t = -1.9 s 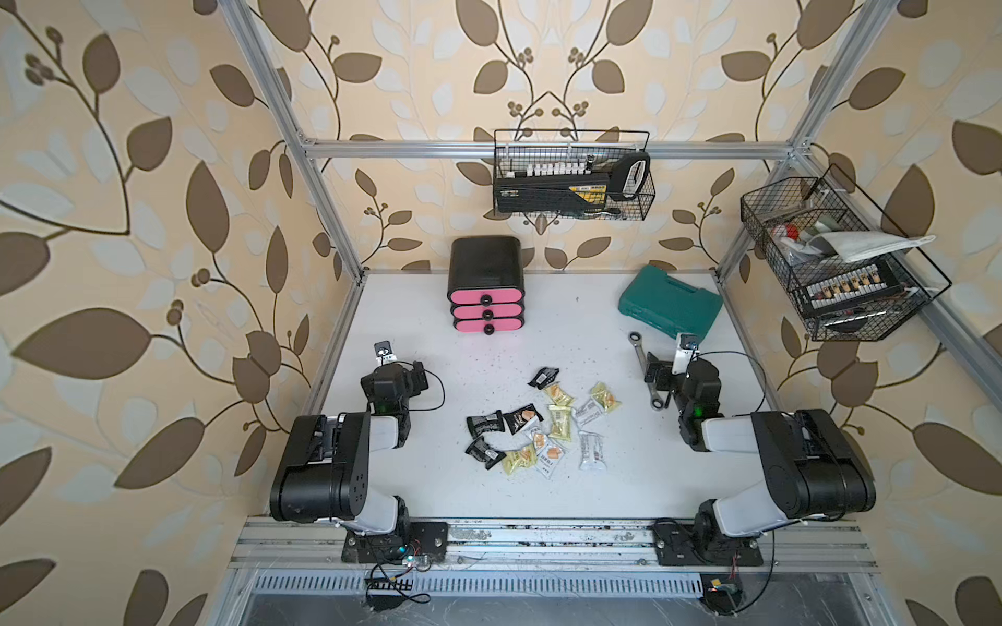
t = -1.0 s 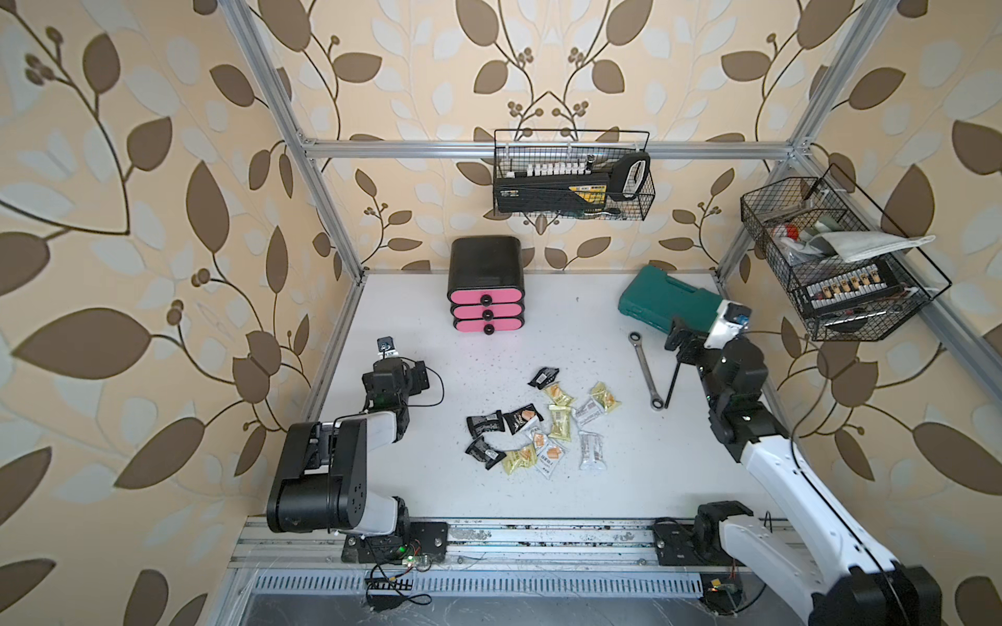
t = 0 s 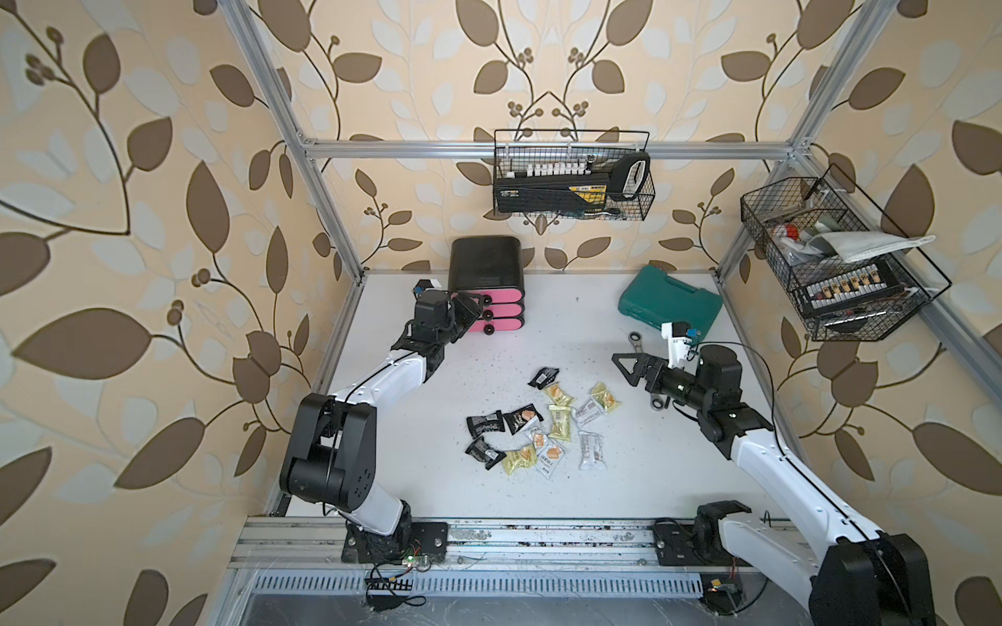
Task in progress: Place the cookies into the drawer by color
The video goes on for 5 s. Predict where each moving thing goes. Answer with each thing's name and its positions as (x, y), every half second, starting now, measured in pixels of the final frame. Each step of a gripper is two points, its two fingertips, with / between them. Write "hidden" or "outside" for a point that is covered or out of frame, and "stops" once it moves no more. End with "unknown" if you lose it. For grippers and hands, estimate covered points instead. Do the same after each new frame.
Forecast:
pink drawer with black knob: (485, 293) (485, 293) (485, 293) (485, 293) (485, 293) (484, 301) (485, 312) stops
robot's left gripper: (469, 311)/(481, 296) (479, 305)/(490, 292) (480, 304)/(490, 292) (480, 304)/(492, 292) (484, 304)/(492, 296) (483, 324)/(491, 317) (476, 350)/(490, 337) (474, 350)/(495, 335) (480, 405)/(508, 402) (461, 460)/(490, 450) (470, 460)/(496, 437)

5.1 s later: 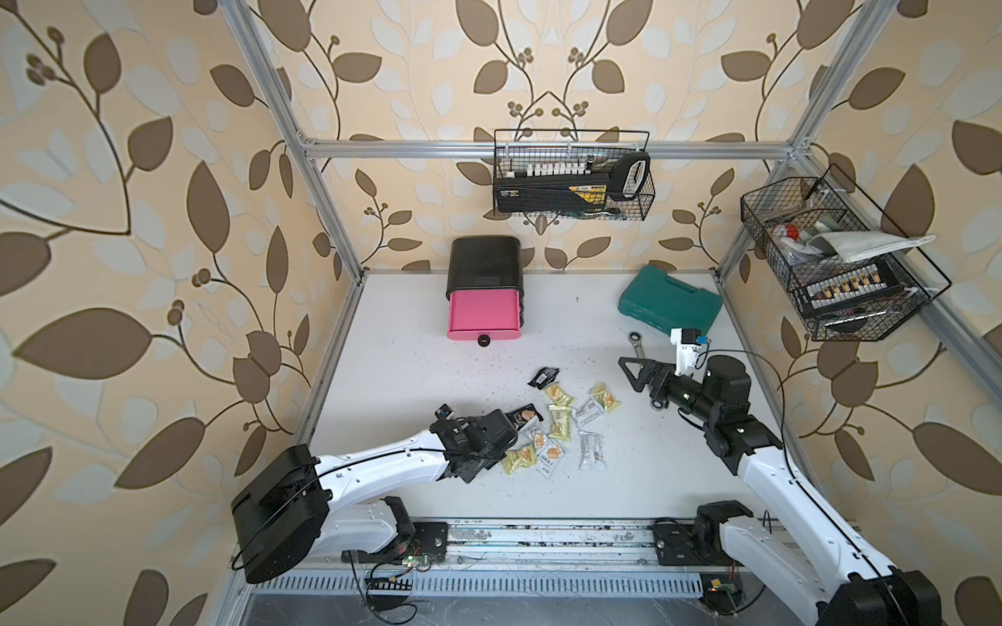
black cookie packet: (485, 452) hidden hidden hidden hidden (465, 318) stops
robot's left gripper: (471, 460)/(495, 437) (478, 461)/(494, 443) (474, 462)/(483, 454) (477, 429)/(487, 422) (455, 305)/(466, 299) (451, 313)/(463, 309) (457, 312)/(470, 307) (498, 361)/(513, 365) (486, 399)/(512, 425) (477, 406)/(504, 433) (476, 422)/(499, 442)

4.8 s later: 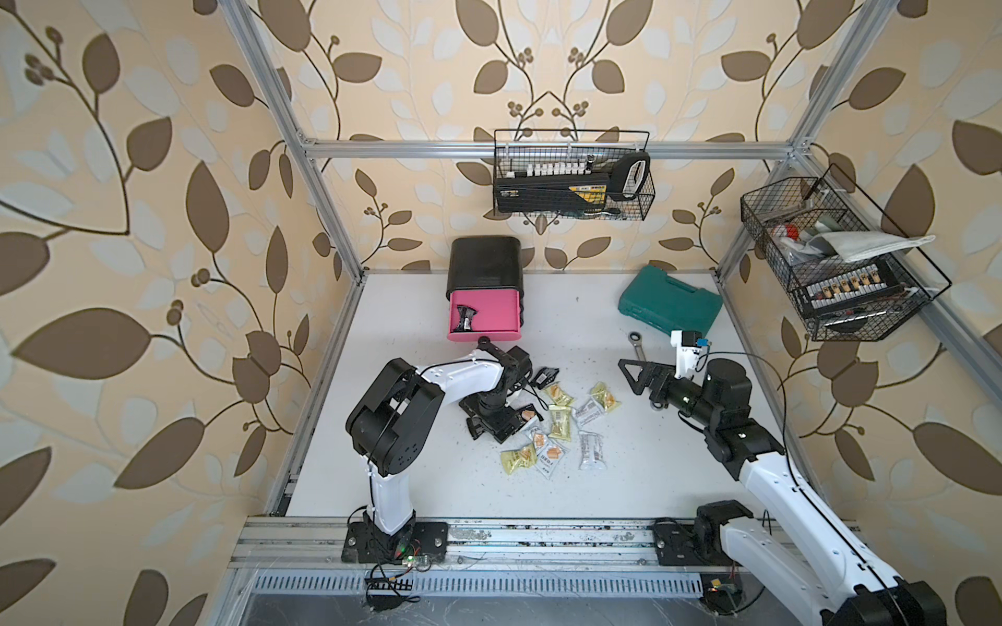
black cookie packet: (485, 423) hidden hidden hidden hidden hidden (489, 327) stops
robot's left gripper: (474, 417)/(501, 442) (482, 428)/(492, 436) (489, 417)/(497, 422) (503, 352)/(512, 356) (486, 312)/(497, 315) (482, 316)/(494, 317) (479, 315)/(495, 317) (503, 325)/(520, 328) (535, 377)/(550, 385) (530, 366)/(550, 378) (534, 375)/(552, 385)
robot's right gripper: (620, 362)/(645, 366) (620, 363)/(645, 367) (620, 363)/(645, 367) (619, 363)/(643, 366) (598, 381)/(612, 369) (580, 395)/(597, 378) stops

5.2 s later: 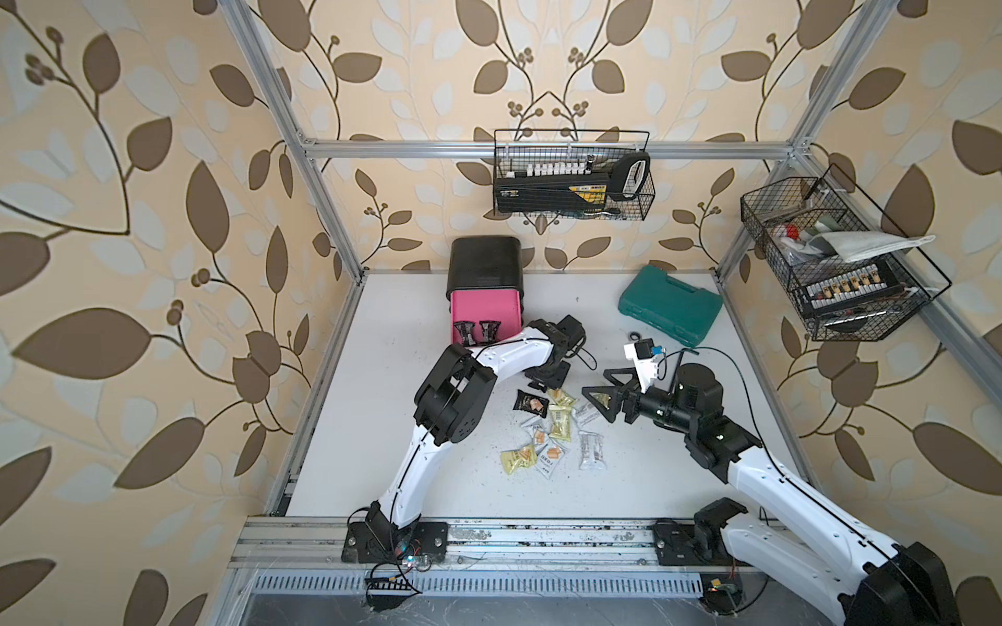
black cookie packet: (543, 379) hidden hidden hidden hidden hidden hidden (507, 330) stops
robot's left gripper: (538, 377)/(553, 384) (551, 378)/(560, 382) (555, 322)/(565, 325) (497, 312)/(507, 314) (500, 319)/(509, 321) (498, 323)/(514, 326) (537, 353)/(552, 360) (517, 386)/(552, 402) (513, 395)/(549, 408) (524, 402)/(549, 407) (525, 404)/(546, 408)
robot's right gripper: (583, 390)/(603, 375) (593, 388)/(615, 370) (600, 384)/(625, 368) stops

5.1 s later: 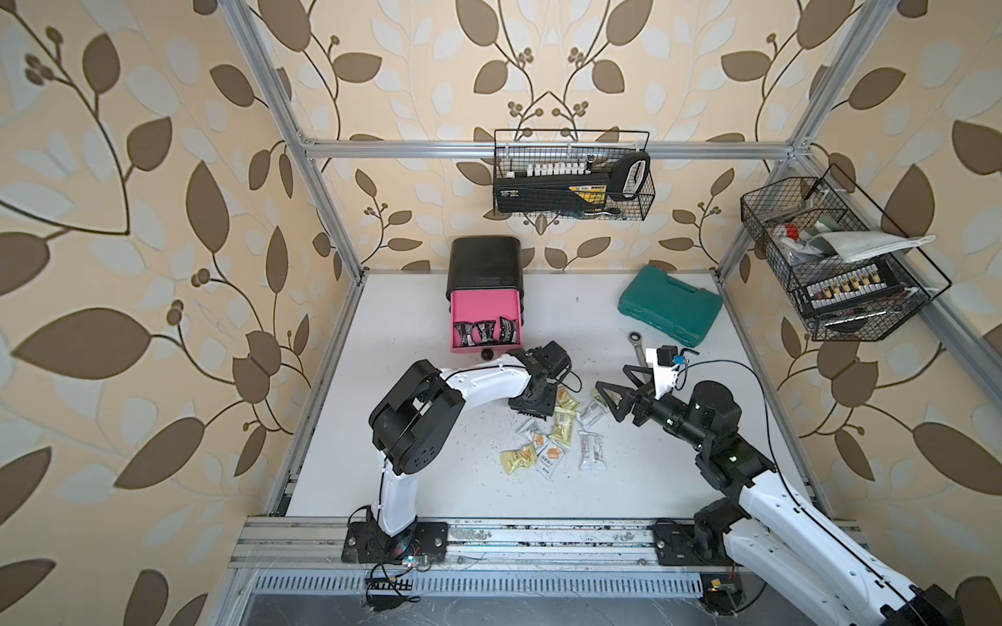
robot's left gripper: (527, 405)/(548, 409) (538, 366)/(561, 369) (490, 314)/(513, 315) (472, 307)/(493, 307) (471, 304)/(497, 305) (472, 301)/(503, 299) (475, 372)/(495, 359) (474, 369)/(494, 359) (478, 362)/(496, 354) (483, 357)/(494, 353) (480, 351)/(491, 347)

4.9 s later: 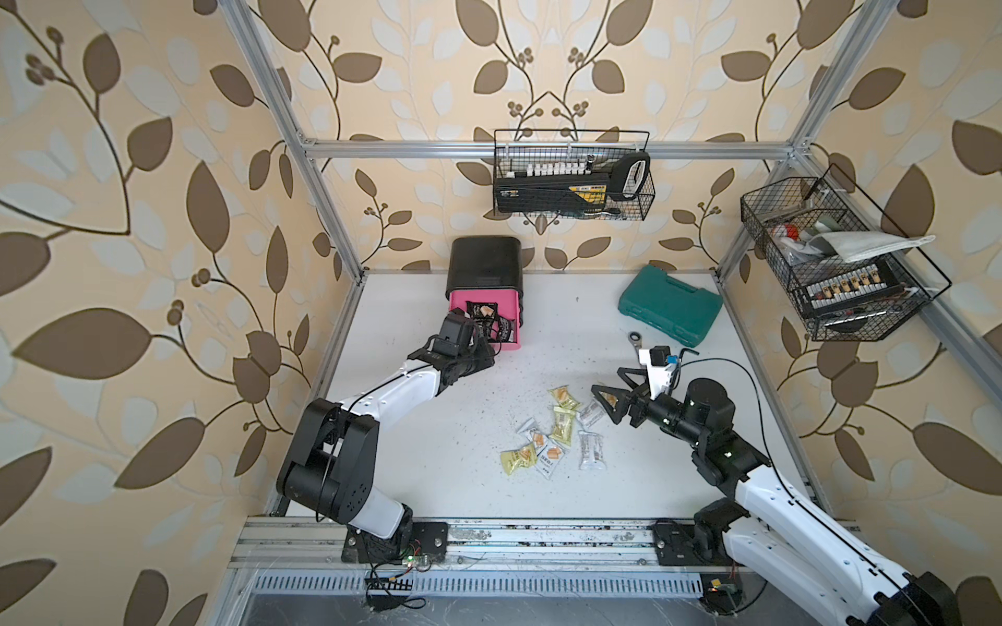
pink drawer with black knob: (485, 319) (485, 308) (485, 294) stops
robot's left gripper: (481, 355)/(492, 351) (481, 338)/(492, 334) (480, 316)/(491, 312) (480, 307)/(491, 303) (474, 305)/(493, 298) (471, 300)/(490, 293) (469, 325)/(480, 319) (470, 329)/(477, 319) (478, 327)/(483, 313) stops

